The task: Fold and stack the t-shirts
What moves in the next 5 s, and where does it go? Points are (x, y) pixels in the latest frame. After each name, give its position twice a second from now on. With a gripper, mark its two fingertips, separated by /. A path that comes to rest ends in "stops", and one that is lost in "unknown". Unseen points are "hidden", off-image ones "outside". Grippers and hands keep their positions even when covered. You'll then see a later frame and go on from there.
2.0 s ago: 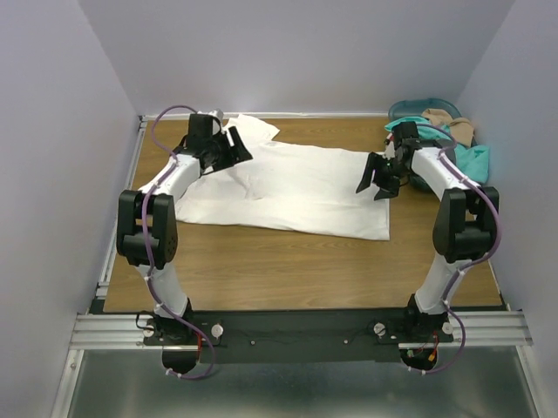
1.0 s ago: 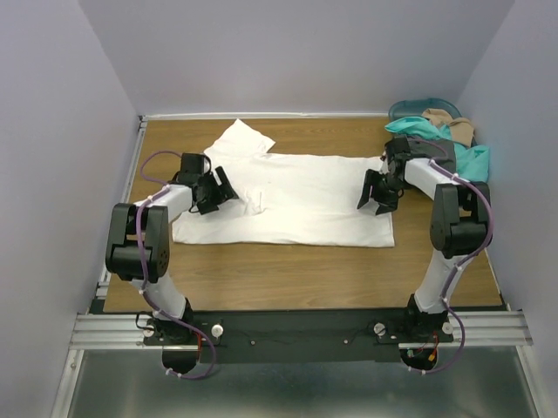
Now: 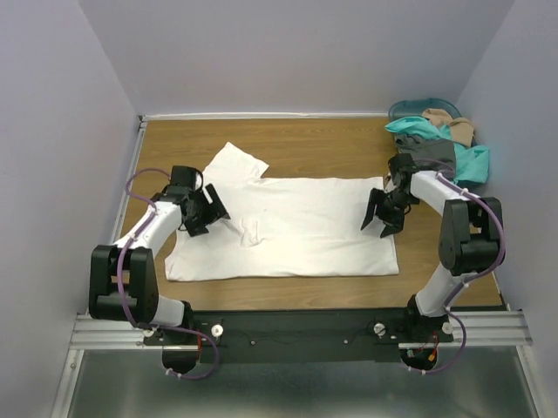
white t-shirt: (279, 224) (279, 224) (279, 224) (279, 224) (279, 224) (279, 224) (279, 224) (279, 223) (280, 211) (280, 203) (281, 206)
robot's left gripper: (208, 229)/(229, 215) (211, 159)/(231, 149) (222, 131)/(239, 124) (222, 134)/(237, 128) (219, 145)/(234, 140) (222, 145)/(233, 141) (226, 145)/(229, 144) (228, 142)/(228, 142) (231, 128)/(231, 128) (224, 121)/(224, 121) (216, 151)/(216, 151)
robot's right gripper: (363, 227)/(382, 235) (369, 181)/(386, 187) (374, 174)/(387, 178) (377, 175)/(383, 176) (377, 178)/(382, 179) (377, 179)/(381, 180) (377, 180)/(378, 180) (376, 180)/(376, 180) (377, 162)/(377, 162) (378, 154)/(378, 154) (381, 166)/(381, 166)

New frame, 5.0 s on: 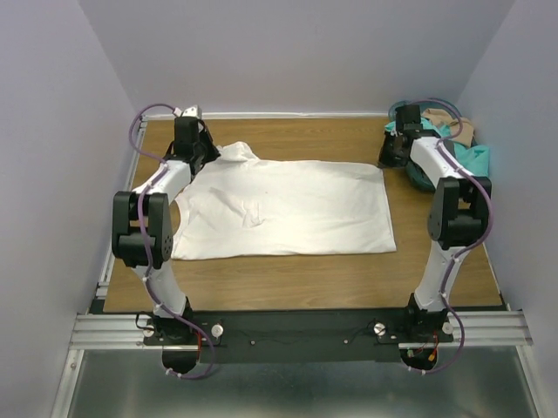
white t-shirt: (281, 206) (282, 213) (282, 218) stops
robot's left gripper: (216, 151)/(216, 151) (204, 173)/(204, 173) (199, 193)/(199, 193) (197, 203)/(197, 203) (184, 213)/(203, 200) (209, 200)/(228, 194) (222, 199)/(239, 196) (234, 202)/(235, 202) (233, 212)/(233, 212) (237, 226)/(237, 226) (233, 214)/(247, 212)
robot's right gripper: (381, 166)/(381, 166) (384, 181)/(384, 181) (388, 194)/(388, 194) (391, 204)/(391, 204) (385, 201)/(405, 207) (366, 191)/(385, 196) (363, 197)/(381, 202) (363, 201)/(381, 207) (363, 205)/(381, 211) stops

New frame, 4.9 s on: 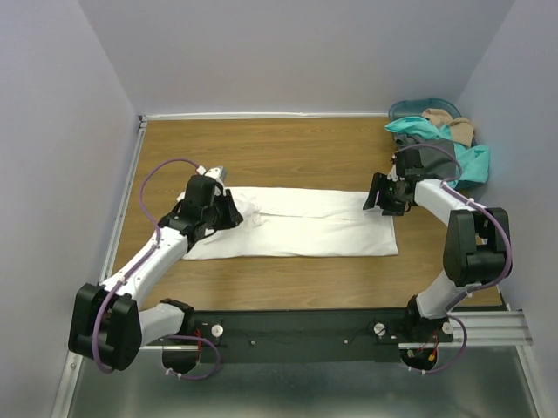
robot's left gripper: (236, 218)/(244, 217) (209, 227)/(231, 218) (195, 242)/(211, 231) (198, 241)/(210, 233) (200, 241)/(209, 235) (203, 238)/(206, 236) (202, 240)/(206, 237) (203, 239)/(203, 239) (201, 237)/(201, 237) (201, 243)/(201, 243) (202, 248)/(202, 248)
robot's right gripper: (365, 207)/(383, 212) (337, 202)/(355, 204) (275, 211)/(291, 209) (253, 231)/(267, 227) (245, 231)/(255, 229) (248, 233)/(252, 232) (249, 231)/(249, 231) (248, 225)/(248, 225) (253, 224)/(253, 224) (259, 229)/(259, 229) (261, 232)/(261, 232)

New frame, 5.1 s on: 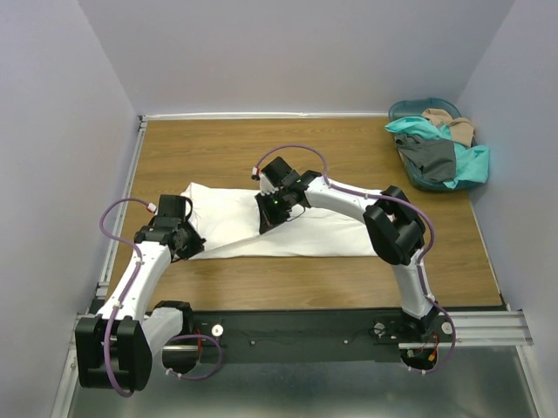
white t-shirt: (283, 221) (283, 221) (283, 221) (287, 219) (296, 219) (296, 218) (295, 217) (287, 214) stops
robot's left gripper: (201, 249)/(202, 248) (195, 226)/(209, 215) (226, 206)/(240, 199) (232, 197)/(246, 191) (249, 167)/(264, 165) (250, 157)/(268, 157) (242, 171)/(260, 171) (257, 157)/(274, 157) (276, 149)/(292, 150) (276, 139)/(293, 141) (239, 231)/(257, 230)
robot's right gripper: (261, 233)/(261, 233) (259, 233)/(273, 227) (316, 191)/(332, 190) (328, 202)/(344, 202) (333, 223)/(349, 226) (331, 229)/(347, 233) (322, 239)/(339, 242) (293, 252)/(310, 254) (280, 251)/(297, 253) (299, 256)/(317, 258) (319, 285)/(336, 286)

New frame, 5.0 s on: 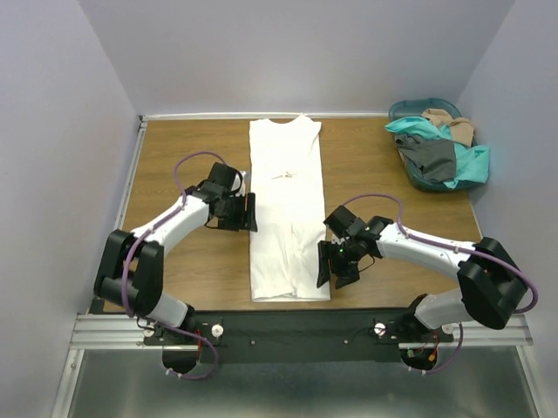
white t-shirt: (288, 211) (288, 211) (288, 211) (288, 211) (288, 211) (288, 206) (286, 192) (286, 182) (286, 176) stops
robot's left gripper: (239, 231)/(257, 231) (233, 258)/(252, 255) (241, 284)/(259, 282) (248, 295)/(260, 293) (256, 295)/(256, 295) (259, 272)/(259, 272) (255, 240)/(255, 240) (257, 208)/(257, 208) (257, 179)/(257, 179) (256, 174)/(256, 173) (243, 184)/(257, 182)
robot's right gripper: (319, 285)/(336, 286) (324, 292)/(334, 292) (328, 294)/(328, 294) (328, 295)/(328, 295) (328, 295)/(328, 295) (327, 279)/(327, 279) (323, 248)/(323, 248) (323, 205)/(323, 205) (322, 179)/(322, 179) (322, 175)/(322, 175) (305, 175)/(321, 173)

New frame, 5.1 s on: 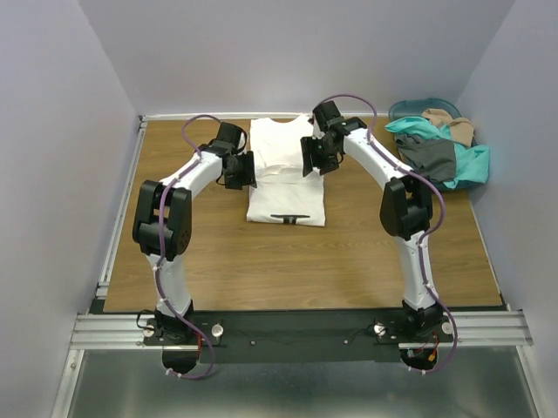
robot's left gripper: (242, 188)/(257, 186) (247, 201)/(256, 200) (253, 204)/(254, 203) (253, 204)/(254, 204) (252, 205)/(254, 205) (242, 202)/(257, 202) (240, 214)/(254, 213) (239, 221)/(252, 221) (242, 223)/(254, 222) (250, 226)/(250, 226) (247, 211)/(247, 211)
robot's right gripper: (303, 175)/(319, 174) (282, 186)/(298, 184) (279, 190)/(294, 189) (277, 173)/(293, 173) (282, 150)/(299, 151) (303, 160)/(323, 162) (313, 206)/(329, 207) (313, 213)/(326, 215) (315, 219)/(325, 221) (320, 222)/(322, 223) (322, 212)/(322, 212)

